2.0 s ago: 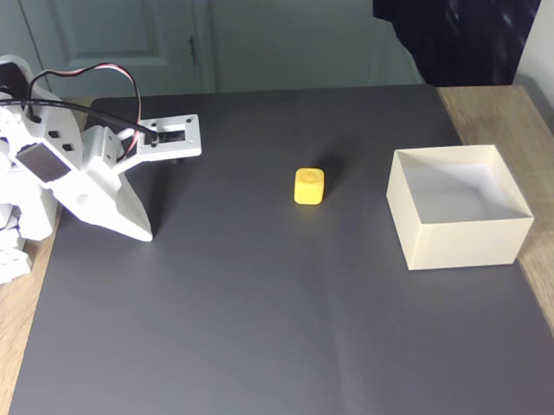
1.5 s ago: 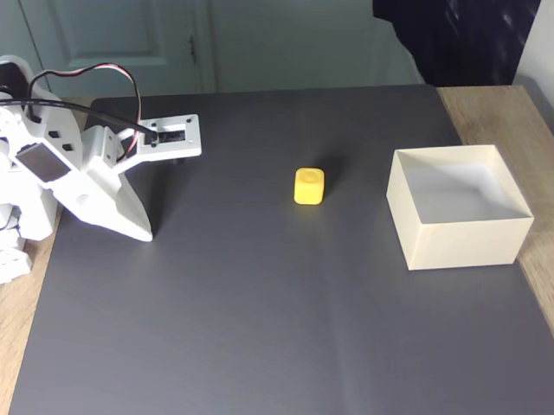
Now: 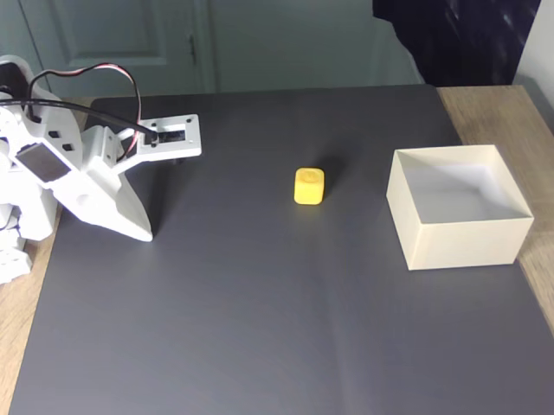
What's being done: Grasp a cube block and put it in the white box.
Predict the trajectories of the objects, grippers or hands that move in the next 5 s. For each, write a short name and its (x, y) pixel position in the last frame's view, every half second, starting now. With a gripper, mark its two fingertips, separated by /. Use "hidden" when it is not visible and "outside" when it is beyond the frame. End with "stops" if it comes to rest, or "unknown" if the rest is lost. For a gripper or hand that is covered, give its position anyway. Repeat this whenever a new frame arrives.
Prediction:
gripper: (151, 239)/(151, 239) (151, 236)/(151, 236) (176, 218)/(176, 218) (254, 150)/(254, 150) (297, 144)/(297, 144) (311, 171)/(326, 153) (324, 190)/(353, 158) (333, 210)/(362, 179) (333, 208)/(358, 179) (331, 209)/(355, 181) (330, 203)/(342, 189)

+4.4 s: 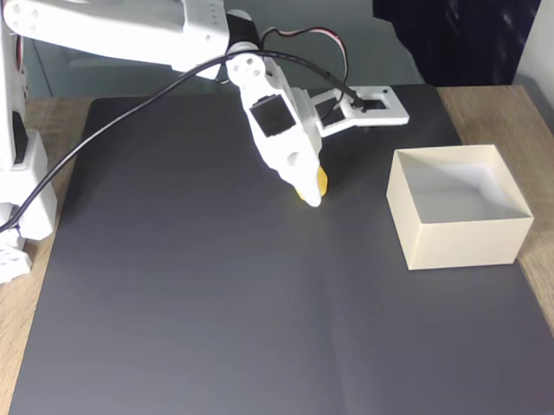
yellow cube block: (311, 182) (312, 186) (323, 169) (351, 101) (404, 58) (474, 104) (465, 143) (469, 144) (475, 175) (481, 206) (483, 219)
gripper: (332, 207)/(355, 180) (331, 205)/(347, 187) (330, 200)/(341, 187) (377, 107)/(384, 89) (423, 44)/(430, 21) (492, 112)/(501, 90) (484, 160)/(494, 140) (488, 164)/(500, 140) (489, 170)/(508, 134) (403, 99)/(404, 99) (297, 107)/(297, 107)

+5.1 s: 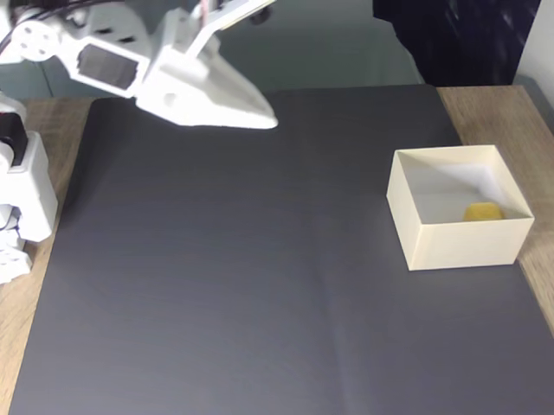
gripper: (280, 114)/(280, 114) (236, 143)/(236, 142) (221, 165)/(221, 165) (182, 204)/(182, 204) (161, 221)/(161, 221) (150, 240)/(150, 239) stops

